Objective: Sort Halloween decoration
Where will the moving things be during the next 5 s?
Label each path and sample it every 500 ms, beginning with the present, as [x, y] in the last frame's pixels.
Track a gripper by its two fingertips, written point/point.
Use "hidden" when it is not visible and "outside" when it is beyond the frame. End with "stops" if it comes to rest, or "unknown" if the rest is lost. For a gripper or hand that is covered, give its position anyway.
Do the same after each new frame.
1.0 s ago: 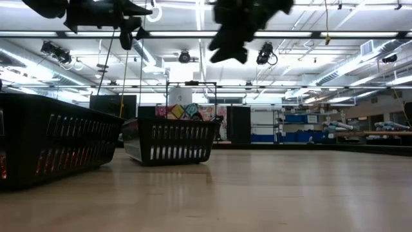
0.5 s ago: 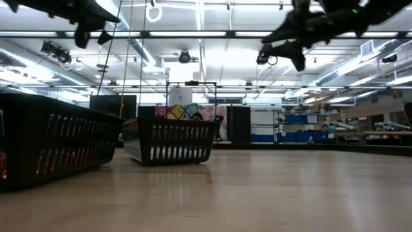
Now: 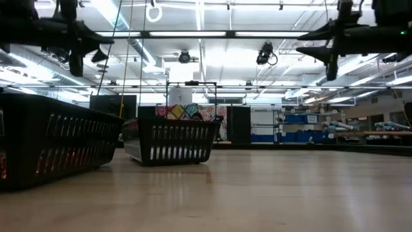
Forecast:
robot's left gripper: [114, 42]/[114, 42] [117, 66]/[117, 66] [115, 83]/[115, 83] [115, 83]/[115, 83] [116, 74]/[116, 74] [114, 68]/[114, 68] stops
robot's right gripper: [295, 40]/[295, 50] [313, 51]/[313, 59] [312, 67]/[312, 74] [311, 67]/[312, 74] [310, 59]/[310, 66] [312, 62]/[311, 70] [311, 69]/[311, 77] [311, 73]/[310, 76] stops

